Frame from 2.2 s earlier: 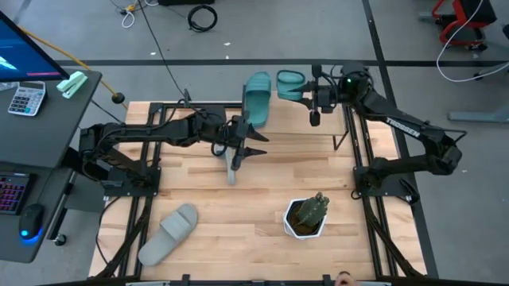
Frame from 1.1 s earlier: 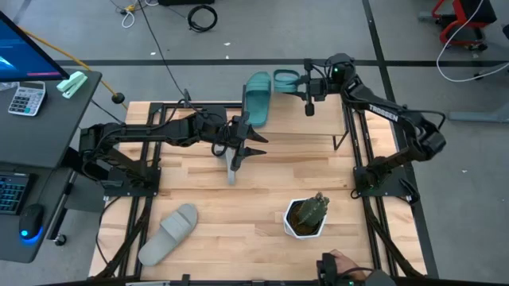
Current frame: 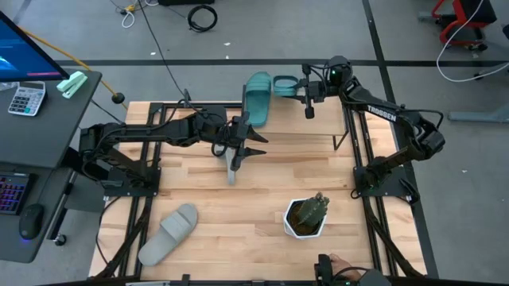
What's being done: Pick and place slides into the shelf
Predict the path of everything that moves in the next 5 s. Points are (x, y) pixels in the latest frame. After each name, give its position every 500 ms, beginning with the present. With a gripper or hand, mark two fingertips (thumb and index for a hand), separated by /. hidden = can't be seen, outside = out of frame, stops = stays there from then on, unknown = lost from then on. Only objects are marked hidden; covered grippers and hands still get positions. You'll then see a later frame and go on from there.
teal slide sandal: (285, 86) (284, 90) (284, 95) (283, 98) (283, 101) stops
human hand: (325, 263)/(331, 255) (322, 270)/(326, 263) outside outside outside outside outside outside (335, 277)/(334, 269) (334, 275)/(332, 268) (332, 274)/(329, 267)
robot's left gripper: (268, 142)/(266, 153) (268, 142)/(266, 153) (268, 142)/(266, 153) (268, 142)/(266, 153) (268, 142)/(266, 153) (268, 142)/(266, 153) (268, 144)/(266, 154) (268, 147)/(266, 157) (268, 148)/(266, 159) (269, 154)/(266, 165) (269, 154)/(266, 165)
robot's right gripper: (283, 95)/(283, 90) (281, 101)/(280, 97) (281, 107)/(280, 103) (281, 113)/(279, 106) (281, 119)/(279, 113) (283, 125)/(280, 115) (281, 130)/(277, 117) (279, 113)/(279, 100) (284, 102)/(286, 91) (288, 97)/(290, 88) (284, 99)/(286, 91)

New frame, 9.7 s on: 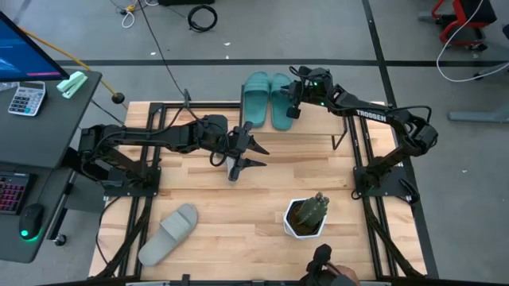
robot's left gripper: (269, 154)/(266, 165) (268, 155)/(266, 165) (268, 155)/(265, 166) (263, 163)/(262, 170) (247, 163)/(247, 165) (229, 153)/(229, 154) (215, 151)/(216, 151) (218, 158)/(218, 158) (218, 155)/(220, 156) (217, 152)/(221, 156) (214, 147)/(221, 155)
robot's right gripper: (280, 91)/(281, 87) (280, 91)/(281, 85) (280, 92)/(281, 85) (300, 107)/(301, 100) (321, 131)/(322, 124) (313, 142)/(313, 136) stops

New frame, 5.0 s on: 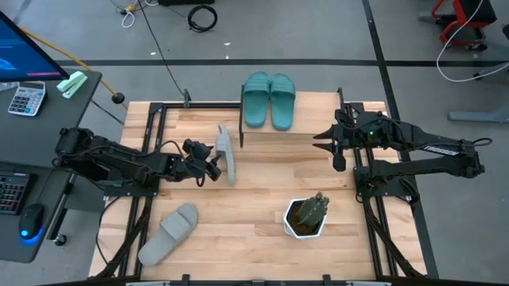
gray slide sandal: (168, 234) (168, 234) (168, 234) (168, 234) (168, 234) (168, 235) (168, 236) (166, 244) (167, 249) (173, 222) (180, 188)
robot's left gripper: (214, 147)/(221, 155) (214, 148)/(222, 157) (214, 148)/(222, 156) (216, 152)/(223, 162) (209, 191)/(212, 201) (192, 215)/(190, 226) (183, 215)/(178, 226) (179, 224)/(176, 231) (177, 235)/(176, 238) (178, 225)/(177, 225) (189, 181)/(189, 181)
robot's right gripper: (313, 144)/(313, 138) (313, 145)/(313, 138) (313, 145)/(313, 138) (313, 145)/(313, 138) (313, 145)/(313, 139) (313, 147)/(314, 141) (311, 153)/(311, 147) (306, 157)/(306, 151) (306, 157)/(306, 151) (306, 157)/(306, 150) (304, 150)/(305, 144)

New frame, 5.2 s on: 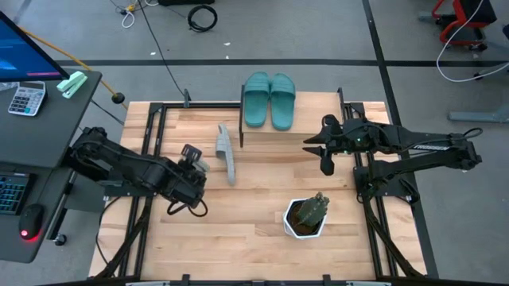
gray slide sandal: (183, 174) (202, 155) (212, 153) (220, 163) (219, 165) (219, 165) (219, 165) (219, 165) (221, 165) (224, 164) (227, 172)
robot's left gripper: (192, 170)/(192, 170) (206, 156)/(206, 156) (212, 142)/(212, 142) (215, 145)/(215, 145) (210, 165)/(211, 167) (202, 171)/(204, 172) (210, 179)/(214, 183) (214, 177)/(226, 191) (214, 171)/(226, 186) (215, 169)/(223, 177) (217, 177)/(218, 180)
robot's right gripper: (303, 148)/(304, 142) (303, 148)/(304, 142) (298, 144)/(299, 137) (298, 145)/(297, 138) (294, 147)/(294, 140) (281, 139)/(282, 132) (277, 142)/(278, 135) stops

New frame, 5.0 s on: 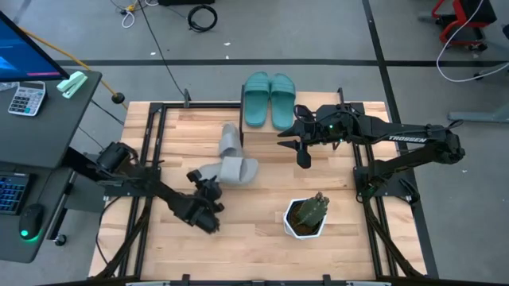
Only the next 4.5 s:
gray slide sandal: (227, 172) (229, 170) (225, 164) (238, 165) (258, 155) (267, 145) (264, 140) (261, 133) stops
robot's left gripper: (217, 177)/(218, 180) (216, 170)/(218, 172) (208, 159)/(209, 161) (219, 160)/(219, 162) (246, 146)/(245, 148) (251, 132)/(251, 134) (255, 127)/(255, 130) (254, 121)/(253, 125) (254, 124)/(253, 127) (259, 129)/(258, 132)
robot's right gripper: (278, 143)/(278, 136) (278, 152)/(276, 146) (280, 156)/(278, 149) (281, 141)/(279, 135) (282, 146)/(281, 139) (297, 139)/(295, 132) (307, 141)/(305, 133) (300, 143)/(297, 132) (294, 156)/(292, 137) (274, 150)/(274, 131)

